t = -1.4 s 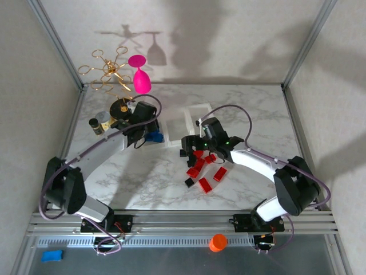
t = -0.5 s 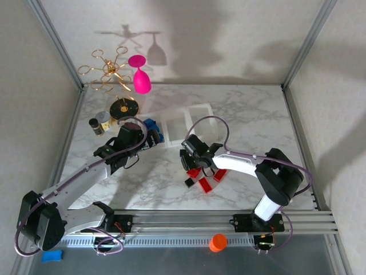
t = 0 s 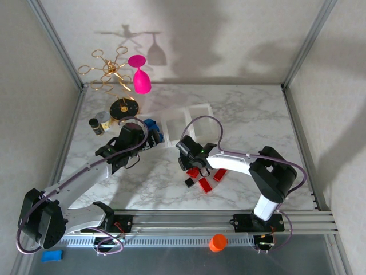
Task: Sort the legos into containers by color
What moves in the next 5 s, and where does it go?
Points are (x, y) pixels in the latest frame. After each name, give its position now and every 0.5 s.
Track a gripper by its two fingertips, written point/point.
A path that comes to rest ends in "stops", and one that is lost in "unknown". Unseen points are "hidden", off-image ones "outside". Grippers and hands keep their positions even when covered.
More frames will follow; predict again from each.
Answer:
robot's left gripper: (136, 141)/(154, 135) (135, 142)/(154, 135) (136, 139)/(154, 133) (134, 129)/(152, 120) (131, 128)/(149, 119) (136, 133)/(155, 125) (139, 142)/(157, 134) (138, 143)/(157, 135) (138, 143)/(156, 135) (137, 133)/(155, 124) (135, 130)/(154, 122)
robot's right gripper: (184, 163)/(193, 159) (185, 163)/(191, 160) (184, 160)/(189, 157) (172, 128)/(177, 126) (174, 122)/(182, 119) (180, 137)/(190, 133) (180, 156)/(191, 154) (183, 156)/(191, 155) (184, 153)/(190, 152) (178, 129)/(184, 128) (174, 122)/(183, 120)

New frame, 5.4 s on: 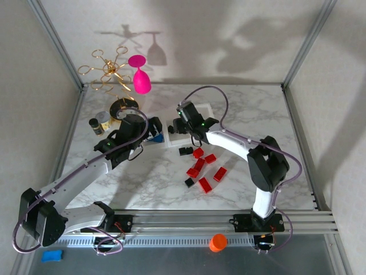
black lego brick: (189, 150) hidden hidden hidden hidden hidden hidden hidden hidden hidden (178, 119)
robot's left gripper: (137, 130)/(156, 122) (142, 138)/(161, 131) (141, 141)/(158, 132) (139, 140)/(157, 131) (138, 141)/(156, 132) (138, 141)/(156, 132) (139, 141)/(157, 132) (139, 133)/(157, 124) (135, 130)/(153, 120) (138, 130)/(156, 121) (141, 141)/(159, 132)
robot's right gripper: (178, 124)/(187, 122) (182, 142)/(192, 139) (179, 149)/(188, 146) (179, 150)/(189, 146) (185, 148)/(193, 146) (186, 148)/(193, 147) (187, 147)/(192, 146) (180, 126)/(185, 125) (174, 116)/(182, 115) (178, 116)/(187, 114) (182, 141)/(192, 139)

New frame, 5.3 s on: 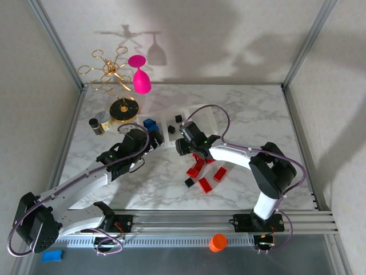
robot's left gripper: (139, 144)/(156, 134) (137, 144)/(155, 134) (137, 144)/(154, 134) (137, 144)/(154, 134) (133, 134)/(151, 123) (134, 132)/(152, 122) (139, 135)/(157, 126) (143, 147)/(161, 139) (139, 152)/(157, 144) (137, 152)/(154, 143) (135, 152)/(153, 143)
robot's right gripper: (180, 145)/(190, 143) (179, 149)/(188, 147) (177, 151)/(185, 149) (178, 147)/(184, 145) (173, 124)/(178, 123) (173, 117)/(181, 115) (182, 128)/(192, 126) (185, 160)/(195, 156) (185, 183)/(196, 179) (187, 184)/(195, 181) (185, 180)/(191, 178)

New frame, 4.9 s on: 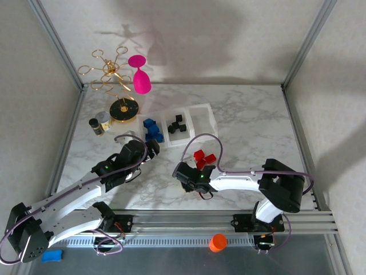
small red lego brick: (199, 155) (199, 155) (199, 155) hidden hidden hidden hidden hidden hidden hidden (200, 119)
robot's left gripper: (135, 152)/(153, 143) (134, 143)/(152, 133) (132, 139)/(150, 128) (134, 137)/(152, 127) (141, 138)/(160, 130) (144, 147)/(162, 138) (144, 147)/(162, 138) (144, 147)/(162, 138) (147, 138)/(165, 130) (152, 132)/(171, 125) (154, 133)/(173, 126)
robot's right gripper: (186, 182)/(192, 179) (180, 148)/(186, 146) (173, 124)/(180, 123) (174, 123)/(184, 121) (188, 137)/(200, 135) (195, 153)/(207, 150) (194, 156)/(205, 152) (194, 154)/(202, 151) (196, 130)/(203, 129) (196, 115)/(205, 115) (199, 113)/(210, 113)

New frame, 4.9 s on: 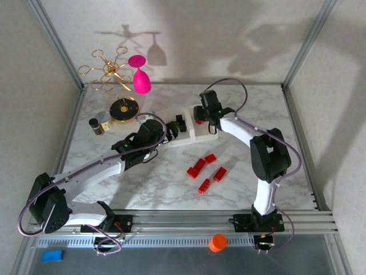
small red lego brick: (210, 158) (210, 158) (210, 158) (210, 159) (210, 159) hidden hidden hidden (202, 127) stops
robot's left gripper: (153, 132)/(172, 126) (157, 138)/(176, 132) (158, 143)/(177, 137) (158, 143)/(177, 137) (157, 143)/(176, 137) (157, 144)/(176, 138) (156, 141)/(175, 135) (156, 133)/(175, 126) (157, 133)/(176, 126) (160, 144)/(179, 139) (164, 148)/(183, 144)
robot's right gripper: (198, 112)/(209, 112) (208, 131)/(220, 132) (206, 146)/(220, 149) (204, 153)/(217, 156) (208, 158)/(219, 160) (210, 158)/(217, 158) (208, 142)/(213, 142) (202, 118)/(209, 119) (205, 121)/(216, 122) (212, 152)/(227, 154) (212, 165)/(227, 170)

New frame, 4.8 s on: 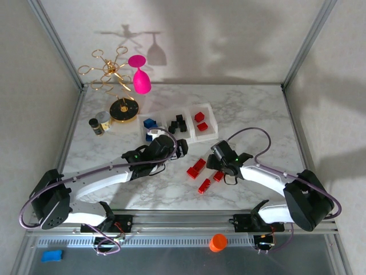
long red lego brick: (220, 174) (218, 168) (217, 161) (216, 157) hidden hidden hidden (204, 120) stops
robot's left gripper: (164, 147)/(183, 143) (165, 148)/(184, 145) (164, 148)/(183, 144) (161, 140)/(180, 135) (152, 135)/(171, 128) (153, 133)/(171, 126) (157, 140)/(176, 134) (156, 146)/(175, 140) stops
robot's right gripper: (212, 163)/(228, 167) (214, 169)/(225, 173) (217, 170)/(223, 171) (214, 135)/(219, 136) (203, 115)/(209, 116) (201, 113)/(212, 114) (198, 133)/(211, 133) (196, 153)/(211, 155) (197, 161)/(209, 163) (198, 162)/(205, 163) (198, 161)/(204, 162)

